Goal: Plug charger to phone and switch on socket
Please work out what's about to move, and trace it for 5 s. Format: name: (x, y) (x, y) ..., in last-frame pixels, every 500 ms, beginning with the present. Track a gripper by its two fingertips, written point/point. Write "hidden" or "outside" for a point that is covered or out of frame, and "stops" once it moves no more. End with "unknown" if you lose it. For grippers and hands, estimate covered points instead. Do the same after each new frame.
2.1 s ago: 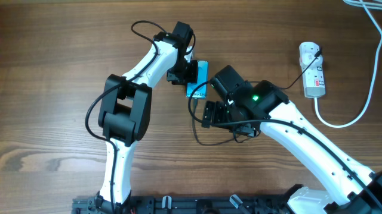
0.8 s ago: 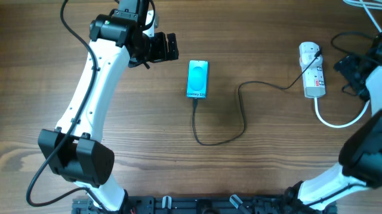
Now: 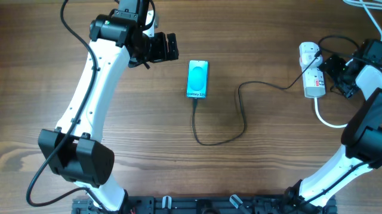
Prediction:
robot's right gripper: (323, 67)/(342, 86) (321, 67)/(339, 86) (321, 69)/(339, 87) (315, 72)/(334, 91) (323, 69)/(352, 89) (296, 117)/(326, 135) (296, 117)/(326, 136) (282, 111)/(317, 112) (273, 114)/(307, 109) (271, 109)/(305, 102) (267, 111)/(300, 104)

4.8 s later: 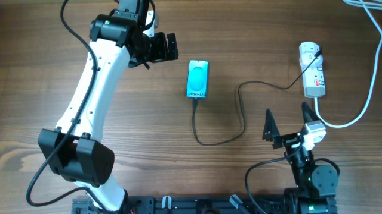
robot's left gripper: (148, 59)/(177, 54) (148, 59)/(177, 54) (148, 59)/(177, 54) (148, 59)/(177, 54) (148, 59)/(177, 54) (148, 59)/(177, 54) (145, 72)/(174, 68) (138, 99)/(167, 97) (124, 114)/(154, 115) (130, 115)/(158, 119) (130, 112)/(158, 120)

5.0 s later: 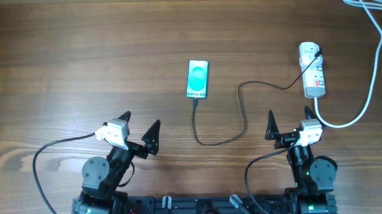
robot's left gripper: (130, 112)/(158, 120) (120, 108)/(150, 115) (111, 108)/(141, 112) (107, 113)/(138, 114) (102, 113)/(135, 114) stops

